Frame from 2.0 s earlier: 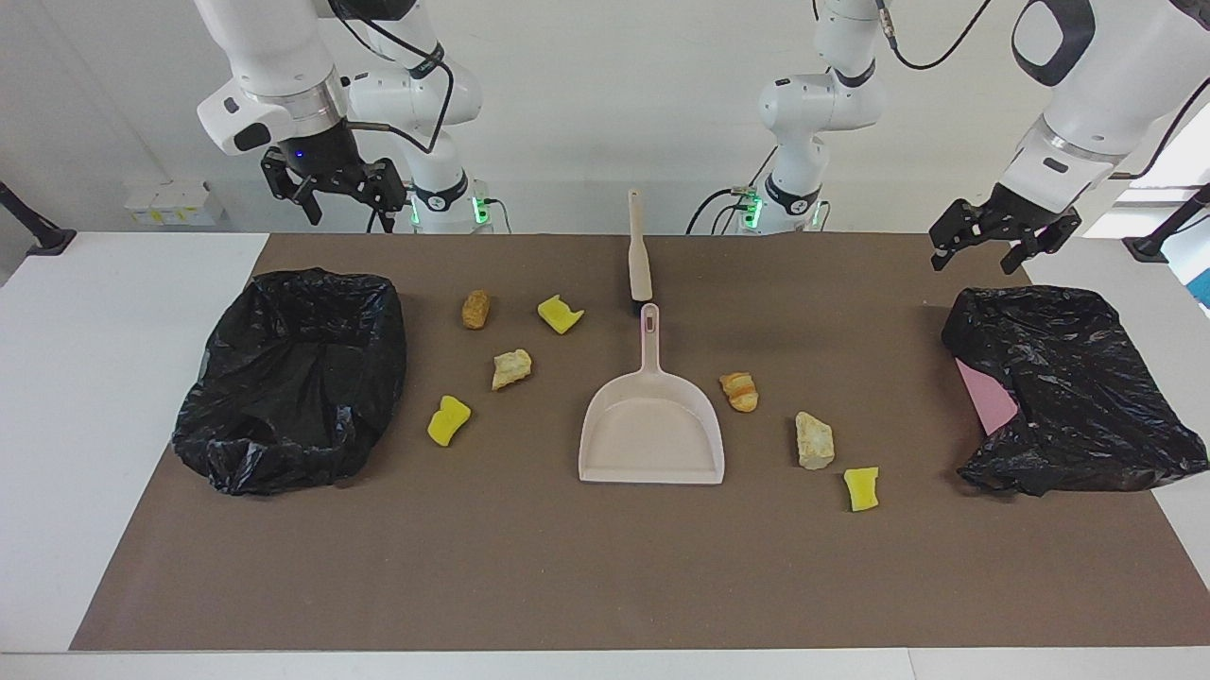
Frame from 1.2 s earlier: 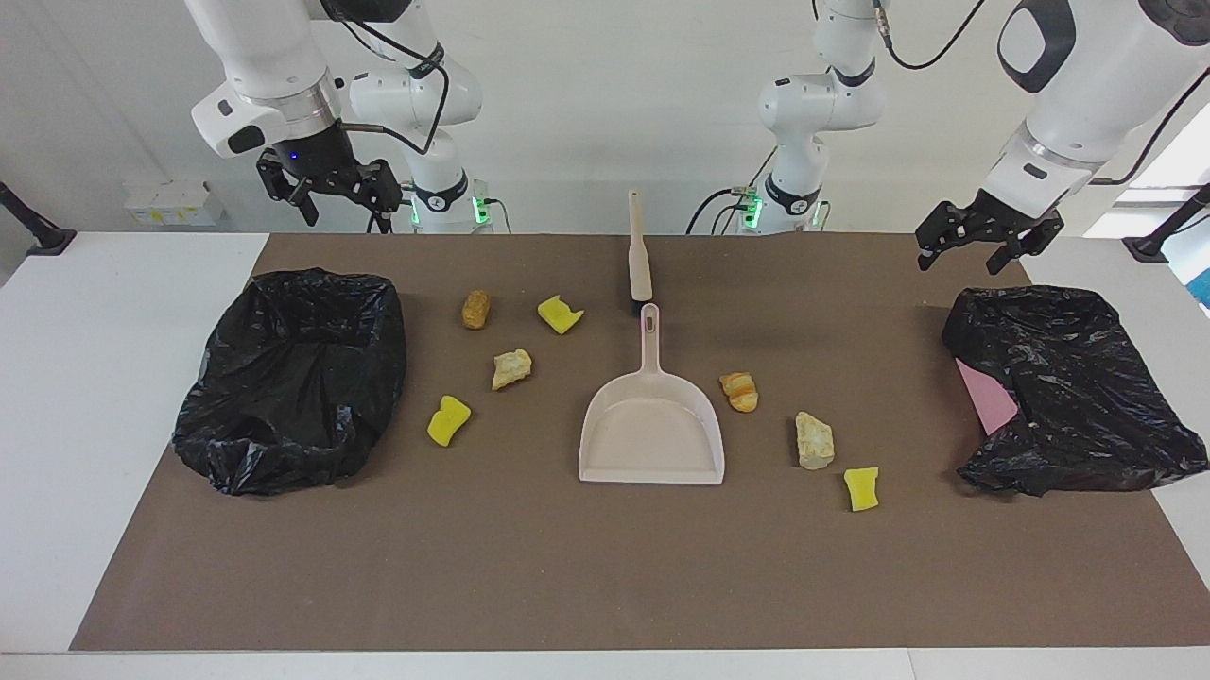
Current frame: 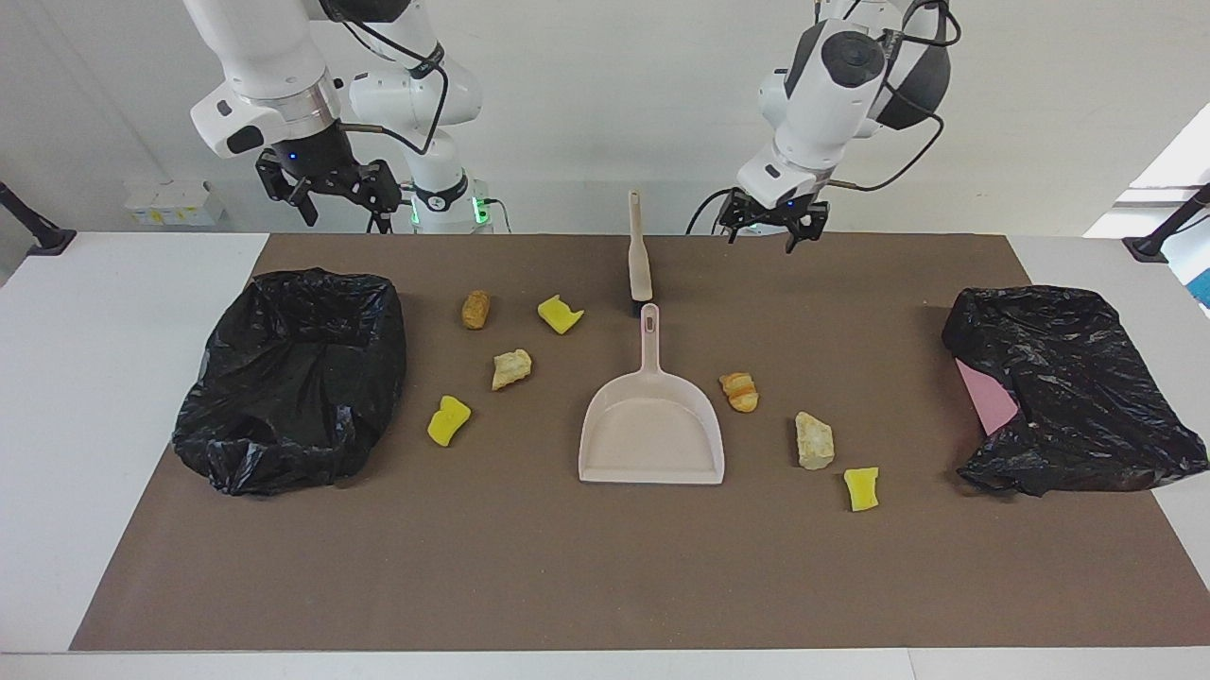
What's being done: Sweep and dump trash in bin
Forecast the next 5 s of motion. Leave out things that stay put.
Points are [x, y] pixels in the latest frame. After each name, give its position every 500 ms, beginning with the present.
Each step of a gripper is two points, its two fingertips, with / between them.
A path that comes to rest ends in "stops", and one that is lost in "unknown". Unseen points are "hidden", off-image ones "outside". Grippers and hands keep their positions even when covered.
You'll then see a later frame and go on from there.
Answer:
beige hand brush: [639, 257] [639, 257] [639, 257] [639, 257] [638, 258] [665, 280] [729, 317] [764, 328] [810, 353] [900, 410] [900, 426]
robot's left gripper: [707, 237]/[759, 245] [637, 226]/[684, 231] [615, 228]/[659, 233] [613, 226]/[656, 230] [627, 231]/[640, 232] [659, 258]/[671, 258] [722, 283]/[734, 283] [757, 297]/[769, 297] [819, 339]/[833, 338] [883, 373]/[897, 372] [874, 388]/[889, 389]
robot's right gripper: [316, 220]/[383, 228] [316, 220]/[382, 228] [308, 219]/[375, 228] [342, 238]/[410, 243] [463, 280]/[527, 282] [545, 311]/[604, 312] [595, 328]/[651, 328] [620, 339]/[672, 338] [616, 347]/[665, 346] [628, 347]/[657, 346] [635, 345]/[651, 345]

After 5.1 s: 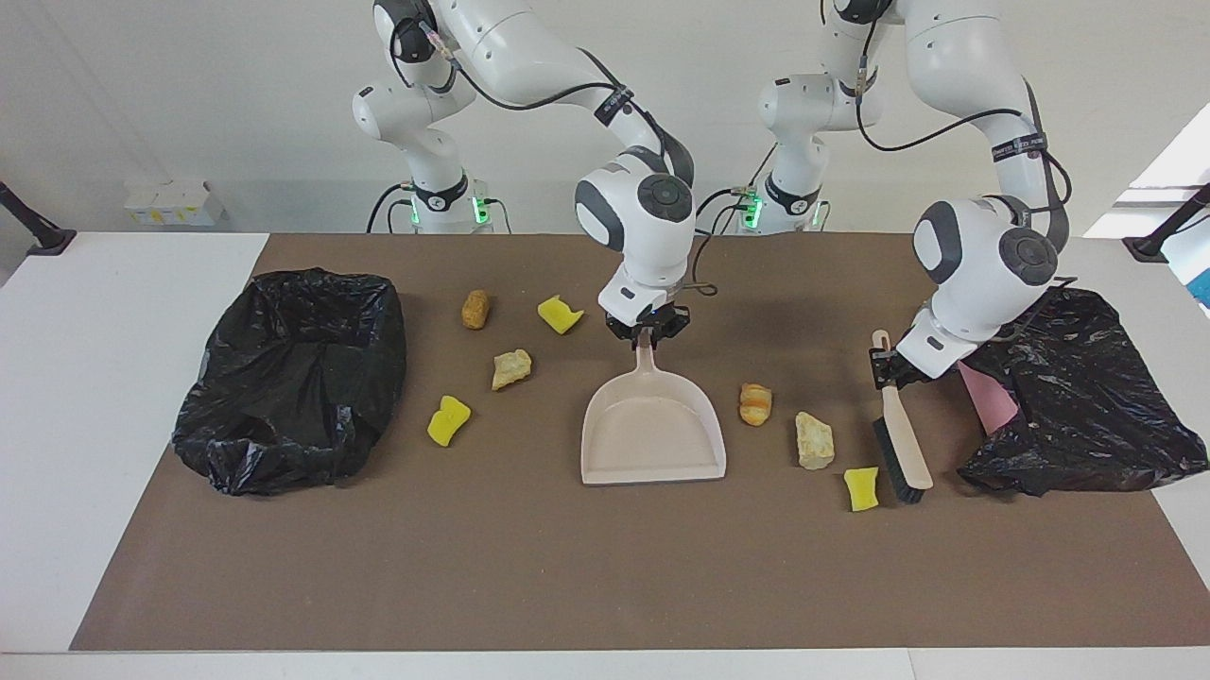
pink dustpan: [652, 416] [663, 410] [675, 381] [667, 376] [654, 375] [652, 376] [648, 377] [620, 375] [554, 351] [459, 323] [385, 322]
beige hand brush: [898, 427] [848, 418] [808, 385] [818, 391] [812, 407] [771, 397] [740, 382] [736, 374] [755, 366] [718, 317] [703, 295]
small orange croissant: [754, 402] [754, 402] [746, 395] [740, 391] [732, 387] [714, 378] [674, 355] [622, 345] [559, 322] [465, 292] [394, 292]
large pale bread chunk: [813, 440] [809, 436] [768, 402] [769, 402] [763, 401] [740, 395] [698, 382] [644, 378] [585, 354] [493, 324] [422, 322]
yellow sponge piece: [862, 487] [823, 480] [766, 442] [766, 442] [761, 441] [744, 435] [694, 420] [612, 397] [549, 377] [456, 349] [381, 348]
robot's left gripper: [871, 387]/[885, 389] [825, 362]/[839, 366] [814, 335]/[828, 340] [834, 354]/[849, 358] [812, 365]/[826, 368] [756, 349]/[770, 352] [696, 324]/[709, 328] [734, 334]/[747, 336] [740, 327]/[753, 327] [701, 269]/[714, 269] [670, 255]/[682, 254]
robot's right gripper: [635, 344]/[652, 343] [616, 329]/[633, 324] [605, 329]/[617, 318] [578, 333]/[586, 321] [580, 345]/[586, 332] [580, 348]/[585, 335] [576, 351]/[580, 338] [550, 359]/[554, 345] [473, 332]/[477, 317] [339, 318]/[342, 302] [199, 308]/[206, 292]

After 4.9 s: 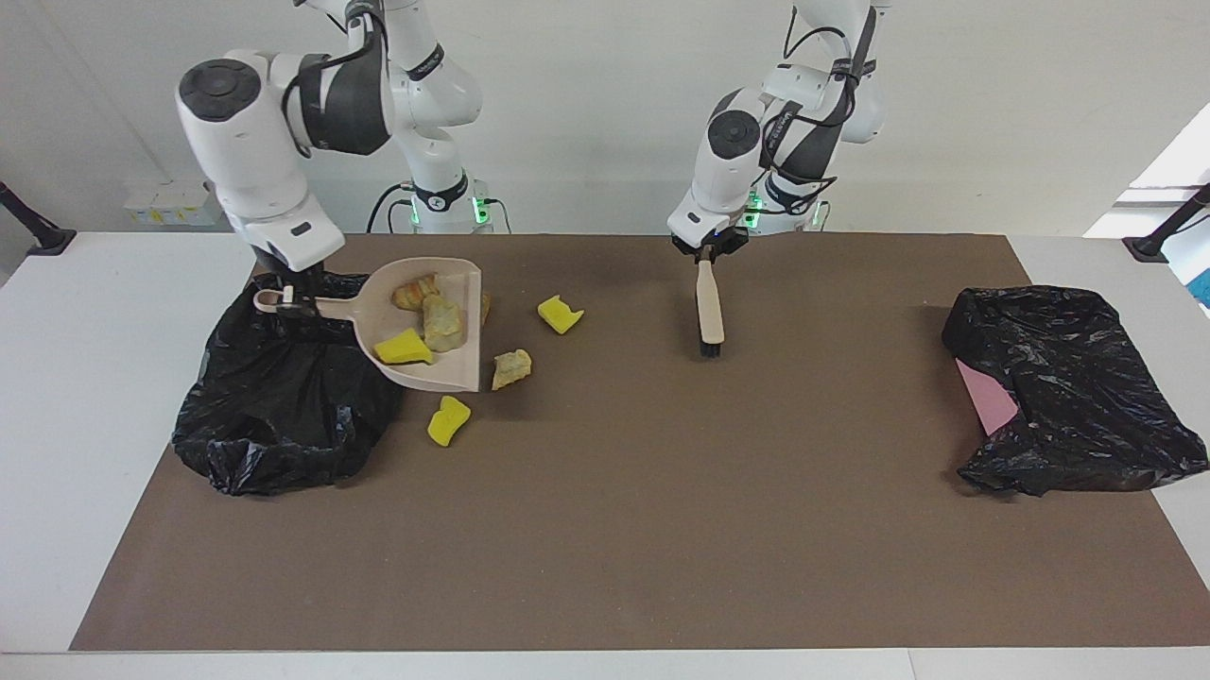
pink dustpan: [406, 321] [265, 327] [259, 326] [255, 325] [246, 308] [268, 297] [345, 329] [476, 378] [632, 436] [699, 454] [705, 446]
beige hand brush: [707, 297] [683, 285] [683, 285] [683, 285] [683, 285] [683, 285] [683, 285] [683, 285] [683, 285] hidden [683, 285]
small orange croissant: [414, 291] [284, 300] [283, 303] [303, 310] [327, 315] [327, 314] hidden [327, 314] stops
large pale bread chunk: [442, 321] [308, 329] [313, 330] [332, 332] [357, 329] [357, 329] hidden [357, 329] stops
yellow sponge piece: [403, 348] [263, 349] [268, 349] [291, 351] [318, 344] [321, 336] hidden [323, 332] stops
robot's left gripper: [672, 253]/[684, 252] [670, 277]/[707, 273] [715, 326]/[762, 322] [774, 354]/[825, 349] [868, 337]/[924, 334] [923, 319]/[984, 319] [920, 306]/[983, 306] [913, 286]/[975, 287] [914, 280]/[976, 281] [924, 280]/[985, 280] [924, 280]/[986, 280]
robot's right gripper: [216, 309]/[222, 293] [166, 309]/[171, 295] [167, 305]/[169, 291] [163, 291]/[165, 276] [167, 245]/[173, 230] [190, 227]/[200, 213] [326, 276]/[341, 266] [490, 320]/[508, 315] [618, 362]/[636, 361] [680, 375]/[698, 375] [689, 373]/[706, 373]

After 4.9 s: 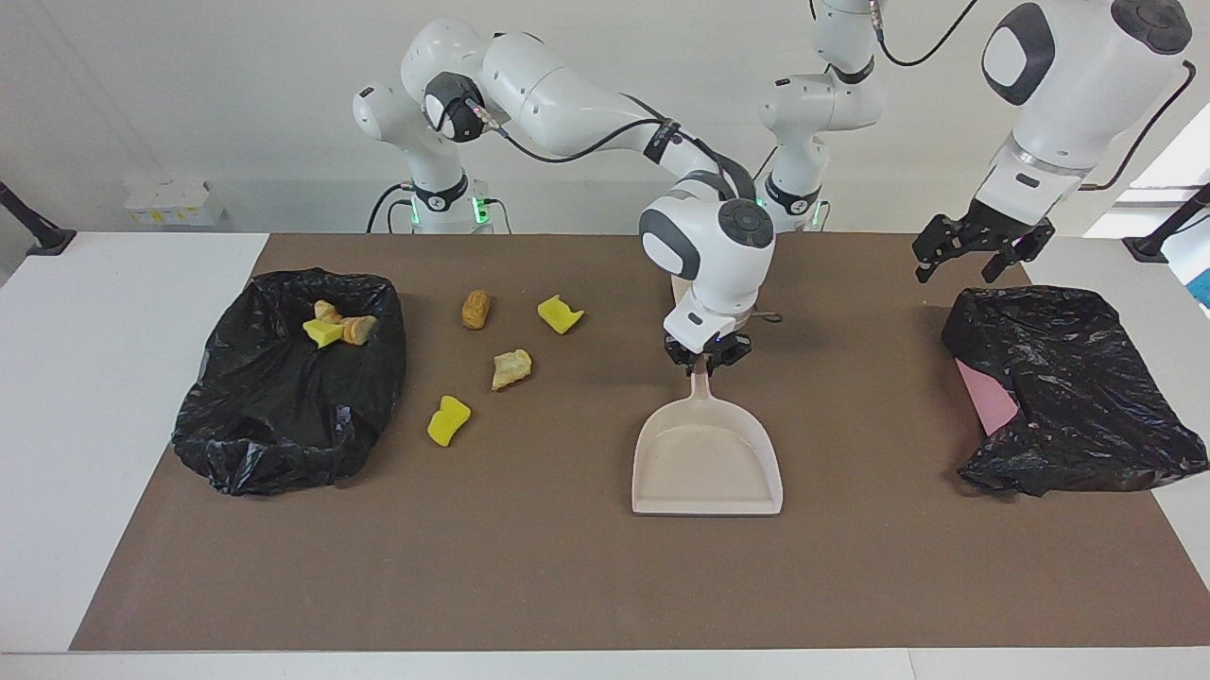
beige hand brush: [683, 285] [683, 285] [683, 285] [683, 285] [683, 285] [683, 285] [683, 285] [679, 283] [632, 272] [545, 265] [493, 270]
robot's left gripper: [924, 280]/[986, 280] [924, 280]/[986, 280] [924, 280]/[986, 280] [924, 280]/[986, 280] [924, 280]/[986, 280] [889, 288]/[951, 291] [795, 332]/[854, 336] [709, 369]/[764, 374] [677, 366]/[728, 373] [687, 369]/[717, 373] [717, 378]/[734, 381]
robot's right gripper: [688, 373]/[705, 374] [689, 364]/[720, 365] [683, 305]/[735, 307] [670, 270]/[717, 271] [654, 235]/[698, 234] [656, 235]/[697, 234] [666, 241]/[683, 240] [667, 237]/[680, 237] [630, 229]/[642, 231] [567, 218]/[578, 224] [526, 222]/[536, 230]

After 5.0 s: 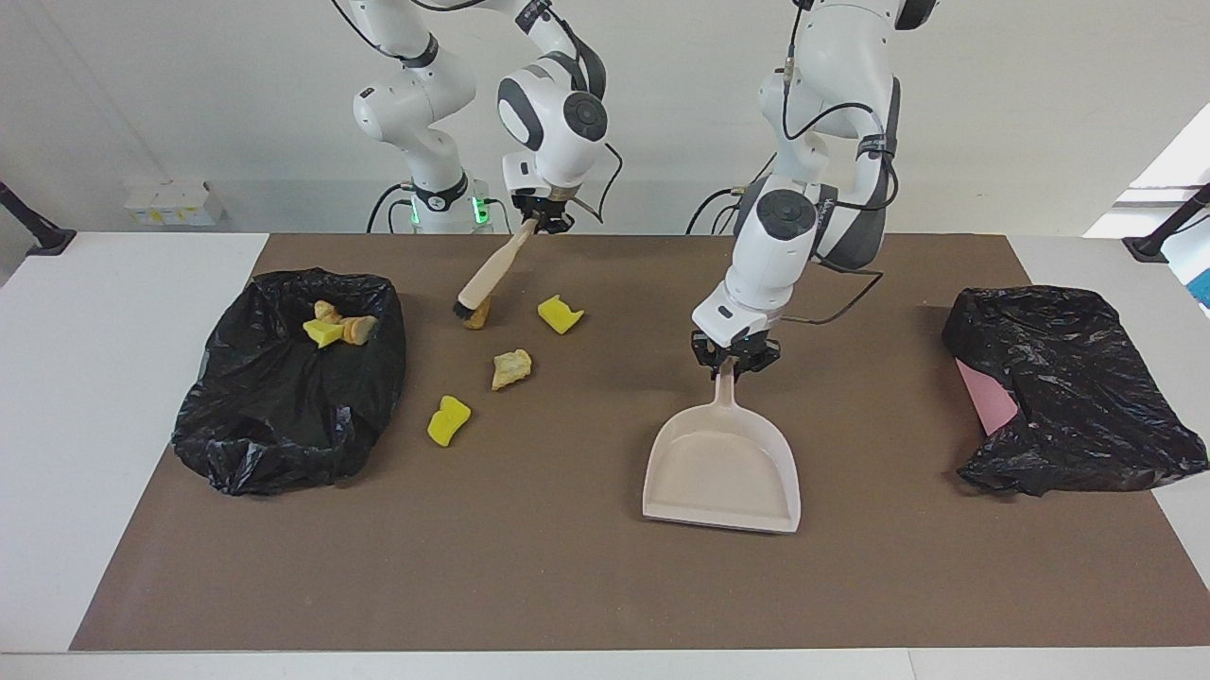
pink dustpan: [722, 459] [779, 454] [801, 430] [785, 397] [725, 368] [699, 364] [684, 359] stops
beige hand brush: [493, 270] [480, 267] [489, 280] [513, 308] [545, 314] [546, 288] [555, 266] [564, 318] [582, 340] [627, 334] [655, 321]
brown bread roll: [476, 308] [476, 308] [483, 314] [507, 345] [547, 374] [556, 380] [556, 380] [556, 380] [584, 393] [649, 396] [675, 401]
yellow sponge piece: [560, 314] [560, 314] [560, 314] [560, 314] [560, 314] [560, 314] [560, 315] [572, 338] [596, 353] [652, 348] [687, 350]
small pale bread chunk: [510, 368] [510, 368] [510, 368] [520, 379] [532, 401] [535, 406] [535, 406] [535, 406] [540, 406] [549, 408] [552, 408]
robot's left gripper: [716, 378]/[734, 380] [816, 361]/[834, 369] [865, 354]/[878, 368] [839, 346]/[846, 362] [785, 331]/[791, 345] [756, 323]/[762, 337] stops
robot's right gripper: [526, 222]/[536, 230] [512, 220]/[522, 228] [530, 248]/[540, 255] [574, 282]/[585, 288] [585, 258]/[596, 265] [591, 221]/[600, 229] [600, 239]/[608, 247] [604, 284]/[613, 290] [600, 296]/[612, 300] [619, 287]/[631, 286] [639, 270]/[653, 268]

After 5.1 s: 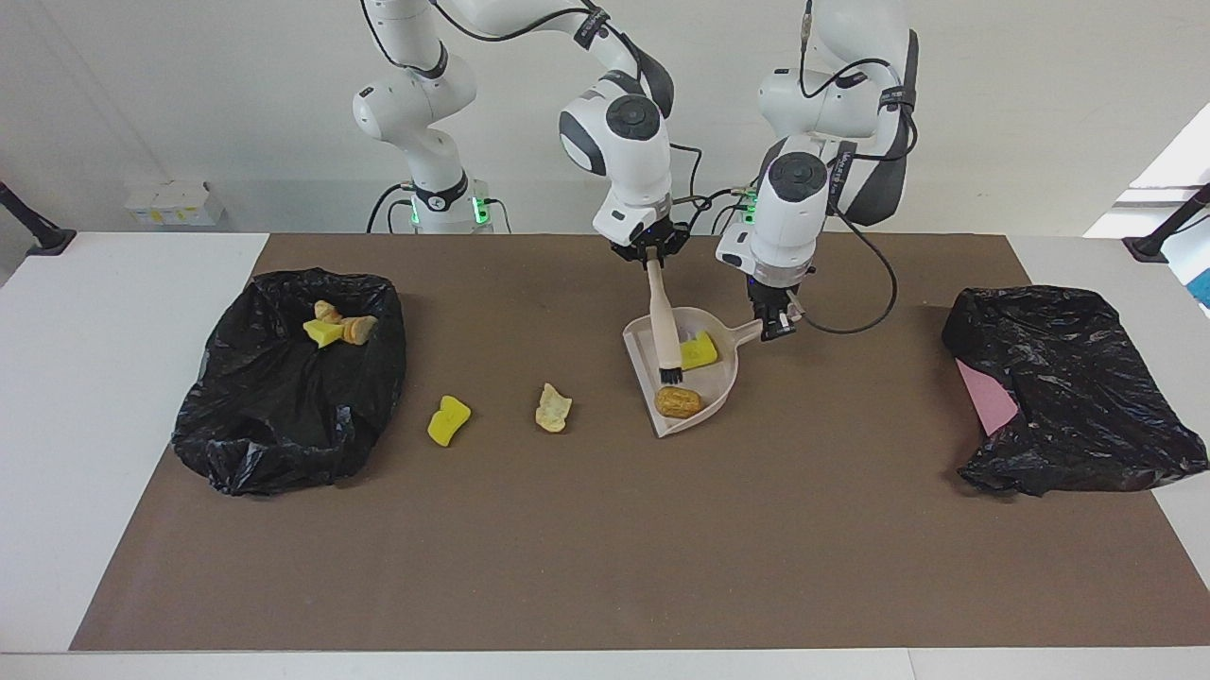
pink dustpan: [688, 365] [693, 376] [689, 379] [681, 381] [677, 382] [677, 382] [668, 380] [678, 388] [721, 406] [748, 406] [837, 395]
beige hand brush: [662, 317] [559, 370] [502, 384] [419, 398] [445, 397] [577, 372] [626, 348] [624, 317] [615, 292] [618, 282] [635, 260]
brown bread roll: [681, 402] [687, 413] [683, 417] [675, 421] [673, 421] [673, 421] [696, 397] [703, 402] [749, 423] [776, 423] [867, 415]
yellow sponge piece: [696, 351] [700, 361] [694, 366] [687, 368] [683, 368] [683, 368] [684, 360] [688, 366] [730, 383] [757, 382] [842, 370]
small pale bread chunk: [552, 408] [552, 408] [552, 408] [552, 408] [552, 408] [621, 410] [664, 405] [669, 401] [711, 417] [738, 416] [824, 406]
yellow sponge piece: [448, 419] [448, 419] [448, 419] [448, 419] [468, 414] [603, 393] [654, 368] [656, 356] [690, 375] [714, 373] [797, 359]
robot's left gripper: [762, 328]/[768, 341] [763, 338]/[771, 351] [755, 344]/[763, 357] [750, 343]/[758, 356] [747, 342]/[754, 355] [746, 341]/[754, 354] [738, 339]/[746, 352] [751, 351]/[760, 364] [795, 368]/[804, 382] [860, 361]/[871, 376] [960, 350]/[973, 366]
robot's right gripper: [619, 281]/[633, 280] [520, 320]/[534, 322] [444, 334]/[458, 337] [415, 335]/[429, 337] [487, 332]/[501, 332] [568, 315]/[581, 313] [606, 292]/[619, 289] [597, 254]/[610, 250] [600, 233]/[613, 232] [619, 213]/[632, 213] [630, 213]/[642, 212]

